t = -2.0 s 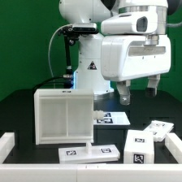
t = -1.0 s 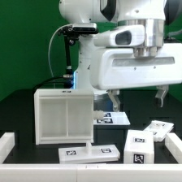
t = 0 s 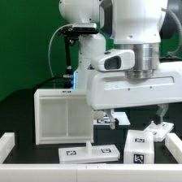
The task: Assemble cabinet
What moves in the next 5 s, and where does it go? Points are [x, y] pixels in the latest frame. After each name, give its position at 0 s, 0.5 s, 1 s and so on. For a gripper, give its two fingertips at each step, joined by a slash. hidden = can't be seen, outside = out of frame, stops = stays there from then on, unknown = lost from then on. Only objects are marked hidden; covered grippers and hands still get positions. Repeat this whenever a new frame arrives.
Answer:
white cabinet top block: [139, 148] [139, 148] [139, 148] [140, 148] [144, 136] [148, 125] [147, 117] [145, 112] [137, 114] [134, 115] [127, 122]
gripper: [116, 127]/[152, 123] [121, 129]/[157, 124] [119, 142]/[156, 139] [126, 145]/[152, 143] [128, 140]/[154, 138] [135, 119]/[160, 117] [131, 111]/[154, 110] [133, 111]/[156, 109] [129, 110]/[151, 110] [124, 111]/[145, 112] [119, 117]/[139, 118]

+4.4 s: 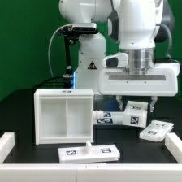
white cabinet top block: [136, 114] [127, 121] [127, 124] stops
gripper: [126, 111]/[147, 111] [118, 118]/[139, 118] [116, 110]/[145, 111] [125, 100]/[158, 99] [112, 105]/[147, 102] [113, 106]/[148, 102] [102, 112]/[139, 107] [83, 123]/[121, 117] [72, 130]/[110, 124] [66, 147]/[105, 142] [62, 152]/[100, 147]

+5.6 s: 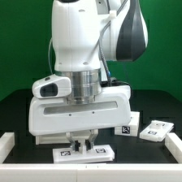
white cabinet door with handle: [83, 154] [103, 144] [123, 134] [140, 126] [156, 121] [173, 118] [173, 117] [179, 118] [180, 120] [180, 119] [179, 114]
gripper: [78, 150]/[85, 149] [106, 128]/[109, 128] [122, 125]/[124, 125] [139, 121]/[141, 121] [163, 112]/[164, 112] [174, 111]/[175, 110] [173, 109]/[174, 109] outside outside outside [177, 104]/[177, 104]

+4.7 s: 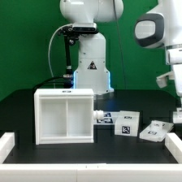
white cabinet door with handle: [180, 117] [177, 112] [169, 109] [177, 116] [180, 121] [180, 126] [180, 129] [179, 131] stops
gripper: outside [177, 105]/[177, 104] [171, 102]/[171, 101] [173, 105]/[174, 105] outside outside outside outside [174, 115]/[175, 111] [169, 107]/[172, 103] [149, 106]/[159, 102]

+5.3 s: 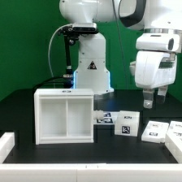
white cabinet body: [65, 116] [65, 116] [65, 116] [65, 116] [65, 116] [65, 116] [65, 116] [65, 116] [65, 116] [65, 115] [61, 111]
gripper: [150, 107]/[160, 103] [140, 108]/[157, 104] [122, 106]/[145, 102] [120, 108]/[145, 104] [100, 108]/[129, 106] [80, 109]/[112, 109] [78, 108]/[111, 108] [77, 107]/[110, 109] [74, 108]/[106, 112] [75, 106]/[107, 110] [83, 107]/[99, 109]

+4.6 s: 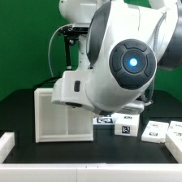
white cabinet body: [65, 115] [60, 109] [63, 113] [63, 114] [62, 116] [61, 116] [61, 116] [60, 116] [57, 114] [56, 108] [57, 103]
gripper: [75, 106]/[107, 110] [83, 107]/[99, 109] [91, 108]/[92, 108] [90, 108]/[91, 108] [78, 107]/[96, 106] [73, 108]/[104, 106] [73, 111]/[104, 107] [81, 110]/[95, 109] [83, 110]/[93, 109] [80, 101]/[91, 101] [86, 96]/[97, 95]

